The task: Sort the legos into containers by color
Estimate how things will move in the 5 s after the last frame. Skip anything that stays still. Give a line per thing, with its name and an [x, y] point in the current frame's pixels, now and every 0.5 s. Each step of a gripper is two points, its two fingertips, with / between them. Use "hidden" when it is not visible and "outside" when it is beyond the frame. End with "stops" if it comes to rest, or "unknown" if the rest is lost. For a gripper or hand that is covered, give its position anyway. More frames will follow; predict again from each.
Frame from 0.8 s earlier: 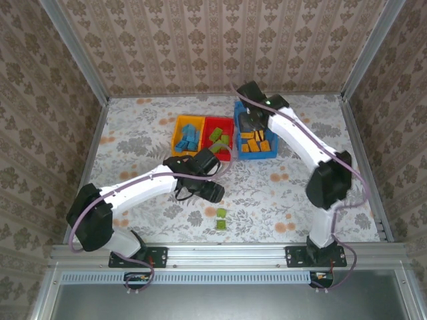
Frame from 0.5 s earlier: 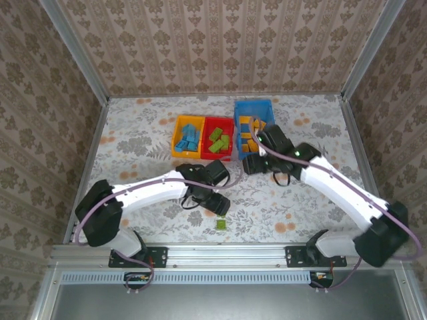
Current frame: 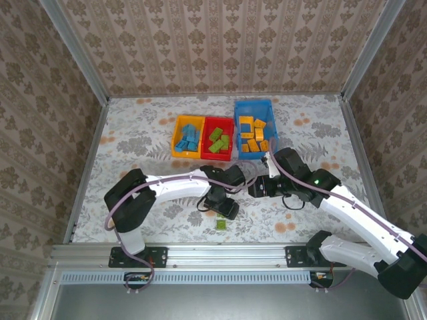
green lego brick: [222, 213] [222, 213] [223, 186] hidden [217, 142] [217, 142] [217, 142] [217, 142] hidden [217, 142] [217, 142]
green square lego brick: [221, 225] [221, 225] [221, 225] [221, 225] [221, 225] hidden hidden hidden hidden hidden [218, 132]
robot's left gripper: [216, 209]/[230, 216] [219, 209]/[227, 213] [214, 152]/[222, 153] [215, 135]/[223, 136] [210, 130]/[224, 132] [185, 146]/[201, 148] [170, 179]/[186, 180] [165, 184]/[181, 186] [169, 176]/[186, 177] [171, 171]/[188, 172] [172, 170]/[189, 171]
robot's right gripper: [249, 188]/[263, 186] [251, 191]/[265, 189] [247, 188]/[260, 187] [239, 184]/[252, 182] [231, 196]/[245, 190] [219, 231]/[232, 217] [212, 231]/[225, 224] [212, 221]/[219, 218] [214, 150]/[221, 149] [211, 134]/[218, 133] [210, 129]/[222, 128]

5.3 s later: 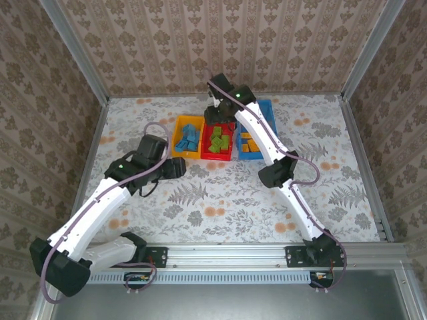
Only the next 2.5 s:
robot's left gripper: [164, 167]/[181, 166] [154, 163]/[171, 158] [133, 169]/[157, 160] [118, 169]/[143, 166] [126, 152]/[149, 151] [125, 156]/[148, 154]
robot's right gripper: [211, 121]/[224, 119] [247, 130]/[263, 128] [285, 161]/[312, 162] [303, 166]/[328, 170] [295, 150]/[318, 154] [292, 143]/[315, 146]

